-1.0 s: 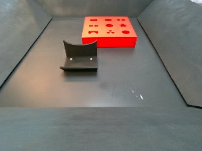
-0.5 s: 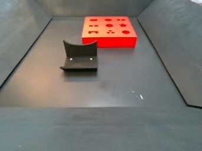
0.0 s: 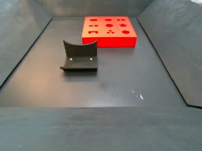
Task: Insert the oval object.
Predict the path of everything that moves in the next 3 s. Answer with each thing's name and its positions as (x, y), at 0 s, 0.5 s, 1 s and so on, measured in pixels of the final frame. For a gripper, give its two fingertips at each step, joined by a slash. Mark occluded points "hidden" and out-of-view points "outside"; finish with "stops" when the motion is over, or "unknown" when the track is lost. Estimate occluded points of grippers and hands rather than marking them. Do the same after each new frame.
yellow oval peg: hidden (106, 3) (107, 5) (107, 8) (109, 10) (109, 13) (108, 18)
robot gripper: outside outside outside (104, 4)/(112, 4) (105, 6)/(113, 6) (105, 10)/(113, 10) (104, 15)/(112, 15)

